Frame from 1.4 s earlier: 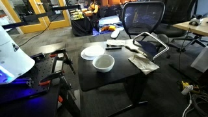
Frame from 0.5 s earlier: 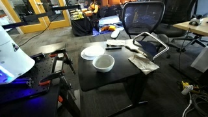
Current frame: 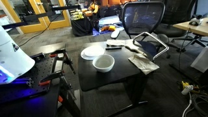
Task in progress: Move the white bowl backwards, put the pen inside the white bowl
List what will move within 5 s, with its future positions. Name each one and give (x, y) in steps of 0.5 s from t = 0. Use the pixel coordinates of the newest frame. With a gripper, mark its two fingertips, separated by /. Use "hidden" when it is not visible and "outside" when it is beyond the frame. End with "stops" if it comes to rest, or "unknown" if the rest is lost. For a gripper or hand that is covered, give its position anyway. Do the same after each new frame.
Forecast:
gripper: outside (75, 7)/(83, 6) (79, 10)/(89, 10) (80, 12)/(91, 11) (92, 26)/(101, 24) (100, 37)/(107, 33) (102, 47)/(109, 43) (104, 54)/(111, 49) (106, 57)/(113, 53) (106, 61)/(113, 57) (108, 61)/(111, 60)

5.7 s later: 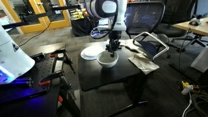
white bowl: (108, 59) (115, 51) (120, 47) (122, 46) (121, 47) (120, 49) stops
gripper: (112, 57)/(113, 56) (118, 49)/(119, 48) (123, 44)/(123, 43) (124, 43)/(124, 43) (124, 45)/(124, 44) (122, 46)/(123, 46) (121, 48)/(122, 47) (121, 47)/(124, 43) (122, 39)/(125, 35) (114, 35)/(117, 31) (106, 36)/(109, 31)

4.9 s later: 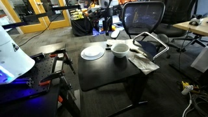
black pen: (113, 48) (113, 48) (113, 48) (113, 48) (113, 48) (113, 48) (113, 48) (113, 48) (115, 47) (118, 42) (120, 38)
gripper: (108, 35)/(111, 30) (105, 36)/(108, 31) (105, 38)/(108, 34) (106, 42)/(108, 38) (107, 47)/(108, 42) (107, 49)/(109, 45) (108, 50)/(110, 46) (110, 49)/(111, 47) (111, 47)/(111, 47) (115, 42)/(115, 41) (117, 38)/(117, 38)

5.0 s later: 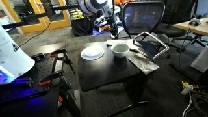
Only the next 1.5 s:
black pen: (120, 38) (125, 39) (124, 44) (124, 48)
gripper: (117, 38)/(117, 38) (121, 40)/(121, 39) (122, 44)/(123, 43) (121, 48)/(123, 46)

